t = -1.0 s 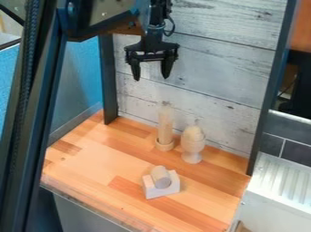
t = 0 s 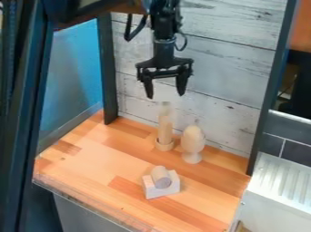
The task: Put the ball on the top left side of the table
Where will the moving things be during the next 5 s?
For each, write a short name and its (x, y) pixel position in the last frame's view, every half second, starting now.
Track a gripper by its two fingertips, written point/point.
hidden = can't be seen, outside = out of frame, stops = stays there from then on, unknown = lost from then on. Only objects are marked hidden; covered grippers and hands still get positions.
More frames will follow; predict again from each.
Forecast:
wooden ball: (193, 136) (193, 136) (193, 136) (193, 136) (190, 128) (186, 119) (183, 109) (169, 108) (150, 113) (130, 119) (130, 126)
robot gripper: (150, 98)/(181, 95) (164, 106)/(195, 104) (173, 123)/(204, 122) (175, 131)/(205, 129) (174, 126)/(203, 124) (171, 118)/(199, 114) (169, 110)/(195, 105) (157, 110)/(182, 105) (138, 116)/(161, 110) (119, 121)/(141, 116) (119, 129)/(140, 123)

